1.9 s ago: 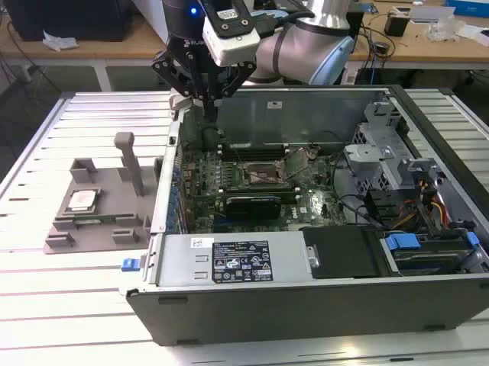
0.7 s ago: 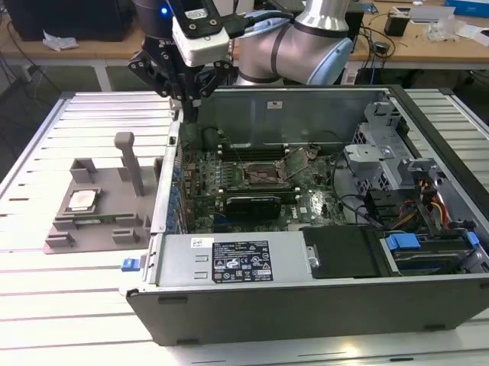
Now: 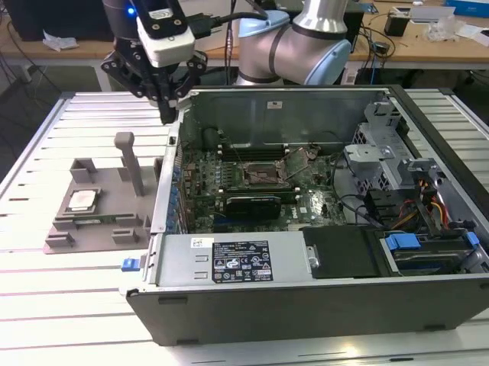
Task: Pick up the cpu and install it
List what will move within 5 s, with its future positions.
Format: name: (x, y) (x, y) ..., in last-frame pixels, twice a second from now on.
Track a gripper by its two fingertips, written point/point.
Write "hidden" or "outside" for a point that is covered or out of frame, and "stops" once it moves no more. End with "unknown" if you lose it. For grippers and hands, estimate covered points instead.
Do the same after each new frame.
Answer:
gripper: (170, 120)/(170, 120) (161, 120)/(160, 120) (149, 120)/(149, 120) (141, 120)/(140, 120) (130, 120)/(130, 120) (118, 121)/(118, 121) (109, 121)/(108, 121) (98, 121)/(97, 121) (82, 121)/(82, 121) (69, 121)/(68, 121) (62, 121)/(62, 121)

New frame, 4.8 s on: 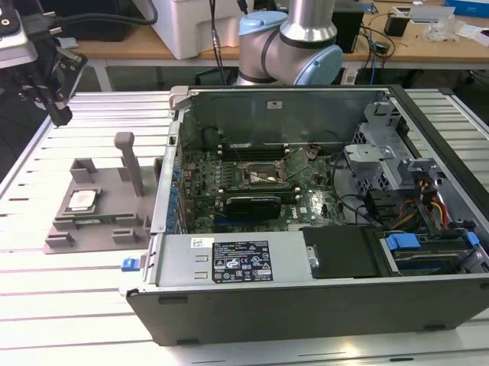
gripper: (65, 121)/(64, 121) (55, 122)/(55, 122) (46, 122)/(46, 122) (40, 122)/(39, 122) (34, 122)/(34, 122) (30, 122)/(30, 122) (26, 122)/(25, 122) (17, 122)/(17, 122) stops

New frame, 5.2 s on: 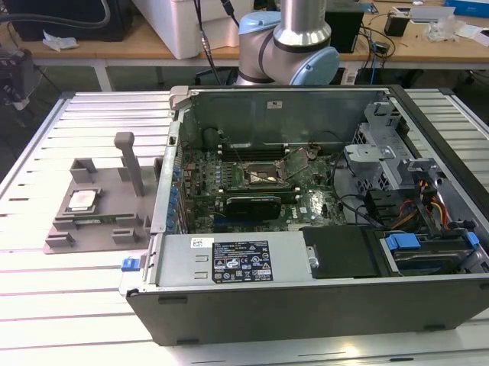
gripper: (18, 123)/(13, 122) (36, 120)/outside (36, 120)/outside (45, 120)/(0, 120) (53, 125)/(8, 125) (54, 126)/(8, 128) (55, 128)/(10, 130) (56, 131)/(11, 132) (57, 132)/(12, 134) (58, 135)/(14, 137) (59, 137)/(15, 139)

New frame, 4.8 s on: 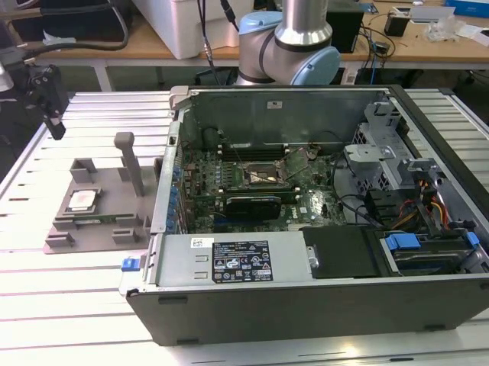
gripper: (59, 136)/(15, 138) (60, 139)/(16, 141) (61, 140)/(17, 142) (62, 143)/(19, 145) (63, 145)/(20, 147) (65, 147)/(22, 149) (66, 150)/(24, 152) (67, 153)/(25, 155) (68, 155)/(27, 157) (69, 157)/(28, 159) (70, 159)/(29, 161)

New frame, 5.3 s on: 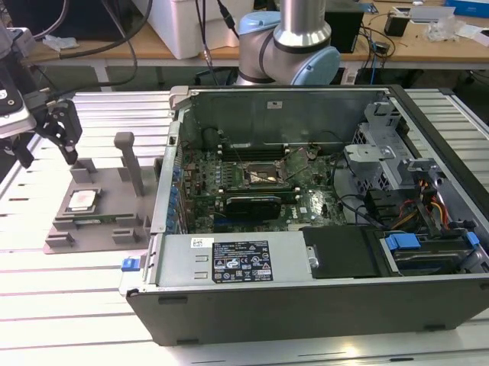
gripper: (71, 161)/(31, 163) (72, 163)/(32, 165) (73, 165)/(33, 167) (74, 167)/(34, 169) (75, 169)/(36, 171) (76, 171)/(37, 173) (77, 172)/(38, 174) (78, 174)/(39, 176) (79, 176)/(40, 178) (80, 178)/(41, 180) (81, 180)/(43, 182)

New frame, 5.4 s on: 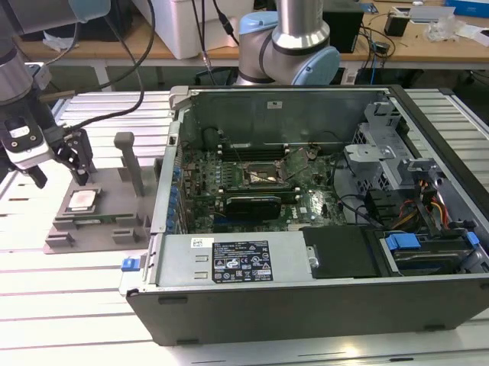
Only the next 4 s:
gripper: (82, 181)/(44, 183) (85, 184)/(48, 186) (88, 186)/(51, 189) (89, 188)/(52, 191) (90, 190)/(54, 193) (91, 192)/(55, 195) (92, 194)/(56, 197) (93, 196)/(58, 199) (97, 197)/(62, 200)

